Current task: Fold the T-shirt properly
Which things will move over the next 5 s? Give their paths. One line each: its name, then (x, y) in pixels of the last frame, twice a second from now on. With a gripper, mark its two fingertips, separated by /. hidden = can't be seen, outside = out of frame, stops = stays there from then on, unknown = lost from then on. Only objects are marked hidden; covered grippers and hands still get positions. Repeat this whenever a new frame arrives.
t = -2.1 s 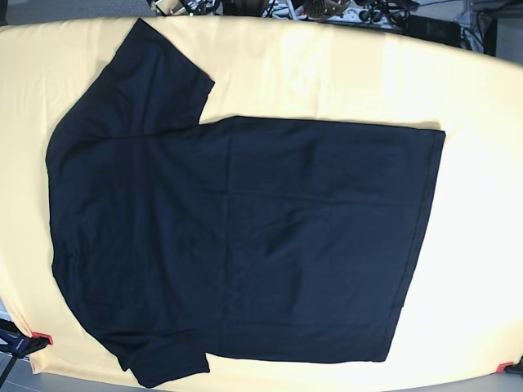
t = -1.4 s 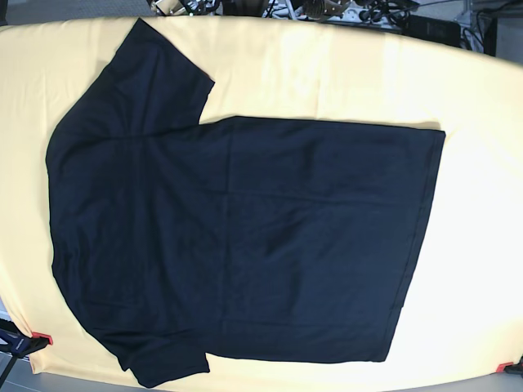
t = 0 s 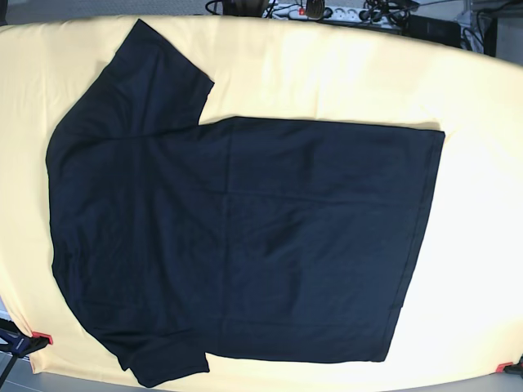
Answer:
robot's left gripper: outside (354, 17)/(354, 16) (386, 94)/(386, 93) (410, 119)/(410, 118) (407, 155)/(402, 131) (402, 153)/(402, 152) (396, 154)/(396, 153) (399, 160)/(399, 159) (403, 171)/(403, 170) (405, 176)/(404, 175) (403, 182)/(402, 181)
robot's right gripper: outside (148, 2)/(147, 3) (146, 75)/(145, 76) (150, 83)/(148, 83) (150, 83)/(148, 83) (149, 82)/(148, 83) (147, 70)/(127, 85) (133, 77)/(115, 91) (132, 83)/(117, 94) (121, 89)/(119, 91) (109, 94)/(107, 95)

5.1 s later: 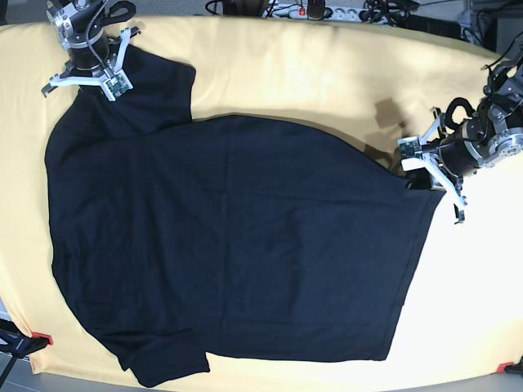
dark navy T-shirt: (219, 227) (218, 217) (217, 202) (218, 185) (219, 169) (217, 178) (216, 193) (216, 198) stops
robot's left gripper: (399, 189)/(398, 187) (401, 182)/(401, 181) (394, 137)/(394, 135) (398, 70)/(398, 68) (408, 59)/(409, 57) (395, 140)/(395, 139) (385, 172)/(385, 171) (381, 186)/(381, 185) (384, 204)/(383, 203) (397, 216)/(377, 194) (374, 195)/(373, 194)
robot's right gripper: (108, 93)/(106, 95) (108, 91)/(106, 93) (91, 59)/(89, 60) (91, 20)/(89, 22) (79, 18)/(77, 20) (85, 99)/(83, 100) (86, 136)/(84, 138) (79, 156)/(77, 158) (81, 162)/(79, 163) (76, 159)/(52, 171) (83, 153)/(82, 154)

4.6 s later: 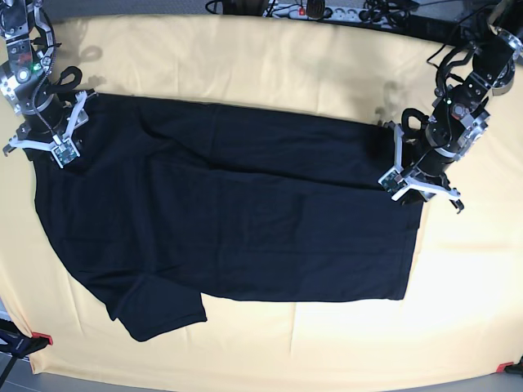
robot's left gripper: (395, 208)/(384, 196) (375, 193)/(375, 193) (388, 141)/(388, 140) (393, 155)/(392, 126) (397, 163)/(396, 134) (395, 173)/(393, 144) (398, 160)/(397, 158) stops
robot's right gripper: (83, 149)/(60, 163) (86, 151)/(85, 152) (93, 140)/(92, 141) (93, 140)/(92, 140) (92, 141)/(91, 142) (92, 141)/(91, 142) (92, 141)/(91, 142) (97, 104)/(78, 120) (95, 88)/(78, 106) (97, 89)/(79, 107) (101, 91)/(83, 110)

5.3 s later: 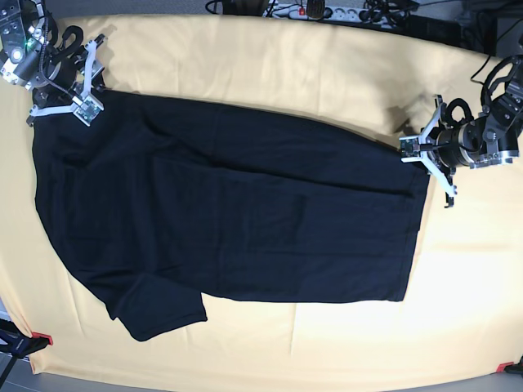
dark navy T-shirt: (215, 202) (216, 203) (216, 203) (214, 197) (211, 192) (209, 186) (216, 158) (211, 129) stops
robot's left gripper: (398, 162)/(398, 161) (398, 163)/(398, 161) (398, 163)/(397, 161) (395, 165)/(394, 164) (393, 158)/(393, 156) (400, 144)/(400, 143) (412, 87)/(412, 86) (411, 57)/(411, 56) (409, 66)/(412, 37) (415, 87)/(416, 62) (419, 140)/(419, 139)
robot's right gripper: (106, 88)/(88, 107) (97, 98)/(78, 115) (95, 102)/(76, 119) (87, 116)/(84, 117) (79, 109)/(77, 111) (74, 82)/(73, 84) (75, 58)/(73, 60) (74, 23)/(72, 25) (80, 18)/(66, 34) (49, 77)/(35, 89) (41, 110)/(40, 111)

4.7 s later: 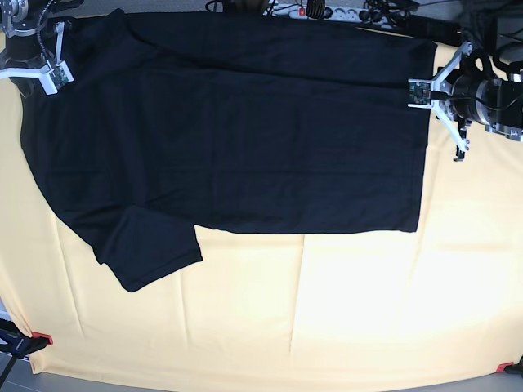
dark navy T-shirt: (212, 127) (212, 127) (212, 127) (212, 127) (212, 127) (215, 130) (217, 132) (217, 132) (217, 132) (217, 132) (221, 145)
robot's left gripper: (415, 87)/(415, 86) (429, 188)/(429, 188) (435, 238)/(435, 238) (431, 235)/(411, 236) (393, 227)/(375, 227) (389, 229)/(389, 229) (393, 236)/(393, 236) (394, 235)/(394, 235) (394, 235)/(394, 235) (394, 235)/(394, 235) (394, 265)/(393, 265)
robot's right gripper: (30, 93)/(29, 94) (49, 145)/(47, 146) (39, 166)/(38, 166) (44, 169)/(43, 170) (45, 169)/(44, 170) (42, 174)/(41, 174) (49, 225)/(32, 227) (71, 230)/(60, 227) (78, 223)/(67, 220) (80, 218)/(78, 218) (62, 236)/(61, 236)

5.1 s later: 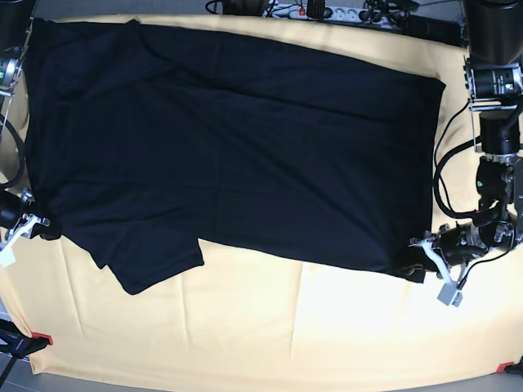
dark navy T-shirt: (221, 149) (219, 137) (217, 126) (215, 114) (211, 104) (210, 99) stops
robot's left gripper: (393, 271)/(393, 271) (403, 254)/(402, 254) (409, 208)/(409, 208) (386, 189)/(385, 188) (405, 141)/(404, 141) (412, 119)/(412, 118) (420, 123)/(409, 100) (418, 126)/(407, 103) (418, 127)/(406, 104) stops
robot's right gripper: (62, 239)/(61, 239) (69, 209)/(67, 210) (58, 203)/(56, 204) (61, 169)/(59, 170) (43, 174)/(41, 175) (47, 165)/(45, 166) (77, 175)/(63, 183) (95, 194)/(74, 198) (123, 186)/(105, 194) (120, 187)/(100, 194) (141, 181)/(124, 189)

